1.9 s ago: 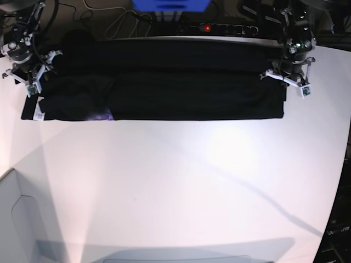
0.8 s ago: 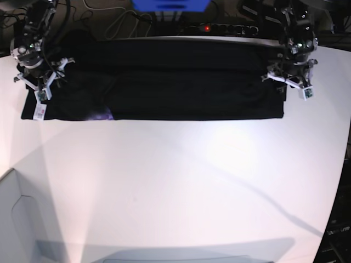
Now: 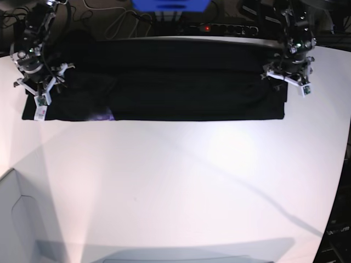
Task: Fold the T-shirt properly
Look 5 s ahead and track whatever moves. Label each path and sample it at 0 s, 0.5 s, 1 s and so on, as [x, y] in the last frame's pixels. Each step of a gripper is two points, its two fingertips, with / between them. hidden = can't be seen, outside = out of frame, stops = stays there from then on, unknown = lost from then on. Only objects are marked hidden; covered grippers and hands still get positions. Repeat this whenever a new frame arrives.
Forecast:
black T-shirt with colorful print: [157, 81] [160, 87] [160, 88] [145, 90] [131, 91] [124, 92] [123, 92] [123, 92] [122, 92] [121, 92] [119, 94]
robot's left gripper: [290, 82]/[275, 87] [283, 84]/[280, 85] [278, 92]/[275, 93] [205, 92]/[202, 92] [158, 101]/[155, 100] [136, 101]/[134, 100] [139, 106]/[120, 98] [170, 114]/[157, 108] [128, 91]/[119, 83] [136, 121]/[125, 113] [214, 105]/[203, 104]
robot's right gripper: [61, 90]/[47, 94] [64, 100]/[50, 103] [66, 105]/[52, 109] [66, 109]/[53, 113] [66, 109]/[53, 114] [66, 110]/[53, 114] [66, 110]/[53, 114] [66, 110]/[52, 115] [70, 111]/[57, 116] [66, 120]/[52, 125] [56, 113]/[40, 116]

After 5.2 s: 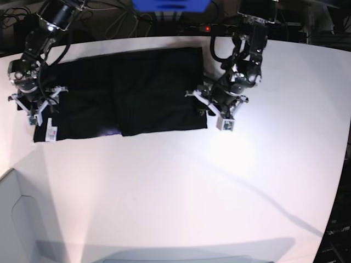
black T-shirt with colorful print: [118, 94] [117, 96] [116, 98] [116, 100] [119, 101] [134, 100] [153, 99] [166, 99] stops
robot's left gripper: [210, 113]/[199, 111] [211, 119]/[200, 118] [211, 119]/[200, 117] [211, 126]/[200, 125] [217, 130]/[205, 128] [232, 114]/[221, 114] [231, 118]/[220, 118] [231, 118]/[220, 118] [236, 117]/[226, 118] [265, 108]/[255, 110] [277, 105]/[267, 108]
robot's right gripper: [55, 109]/[38, 112] [48, 109]/[32, 110] [49, 109]/[38, 110] [44, 108]/[43, 109] [44, 126]/[42, 126] [104, 124]/[102, 124] [173, 112]/[171, 114] [204, 107]/[202, 109] [207, 97]/[197, 110] [190, 112]/[174, 130] [183, 104]/[171, 118]

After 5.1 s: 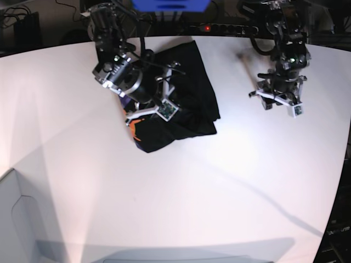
robot's left gripper: [277, 105]/[267, 108] [278, 106]/[267, 109] [283, 108]/[272, 111] [305, 110]/[296, 114] [270, 104]/[259, 107] [241, 109]/[231, 112] [233, 129]/[223, 131] [249, 96]/[238, 98] [219, 108]/[209, 111] [212, 107]/[203, 110] [206, 110]/[206, 111]
robot's right gripper: [179, 108]/[175, 113] [192, 82]/[191, 85] [192, 55]/[190, 62] [187, 51]/[185, 58] [198, 55]/[193, 71] [200, 63]/[193, 86] [183, 104]/[168, 125] [188, 108]/[173, 128] [181, 111]/[165, 131] [178, 109]/[163, 128] [179, 109]/[163, 128]

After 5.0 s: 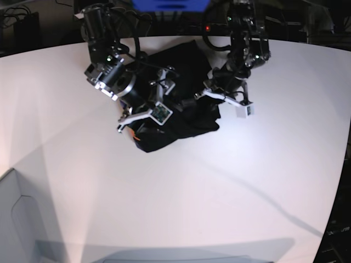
black T-shirt with colorful print: [166, 97] [173, 93] [180, 89] [182, 88] [182, 89] [174, 95] [149, 106] [131, 111] [125, 109] stops
robot's left gripper: [206, 110]/[206, 111] [225, 95]/[225, 95] [222, 83]/[222, 83] [233, 75]/[217, 81] [230, 74]/[216, 81] [214, 104]/[212, 104] [182, 148]/[180, 147] [131, 152]/[126, 146] [156, 195]/[142, 181] [237, 133]/[220, 131] [194, 119]/[178, 118]
robot's right gripper: [179, 109]/[163, 128] [179, 108]/[164, 128] [179, 109]/[164, 128] [180, 110]/[165, 129] [180, 110]/[165, 129] [179, 119]/[163, 138] [124, 149]/[103, 160] [88, 144]/[66, 150] [78, 140]/[57, 144] [61, 123]/[42, 124] [80, 110]/[75, 111]

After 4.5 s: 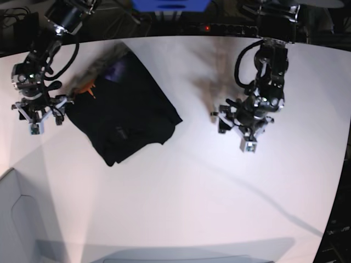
black T-shirt with colorful print: [123, 108] [124, 109] [124, 110] [125, 111] [132, 112] [129, 111] [125, 109] [121, 108] stops
robot's left gripper: [237, 133]/[220, 131] [194, 119]/[178, 118] [170, 141]/[155, 140] [220, 147]/[203, 146] [234, 118]/[218, 119] [188, 94]/[172, 92] [168, 94]/[152, 90] [233, 116]/[216, 115] [246, 110]/[230, 110] [246, 105]/[230, 105] [267, 100]/[251, 102]
robot's right gripper: [61, 123]/[42, 124] [80, 110]/[75, 111] [84, 93]/[79, 94] [91, 95]/[90, 96] [104, 98]/[104, 99] [85, 115]/[84, 115] [102, 101]/[101, 102] [121, 88]/[120, 88] [124, 91]/[123, 92] [145, 82]/[145, 82] [99, 99]/[99, 99]

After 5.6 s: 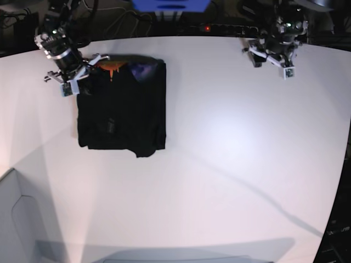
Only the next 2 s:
robot's left gripper: [273, 61]/[258, 63] [271, 13]/[265, 14] outside outside [233, 32]/[233, 32]
robot's right gripper: [92, 95]/[91, 95] [50, 46]/[49, 46] outside [113, 4]/[112, 4] [106, 23]/[106, 23]

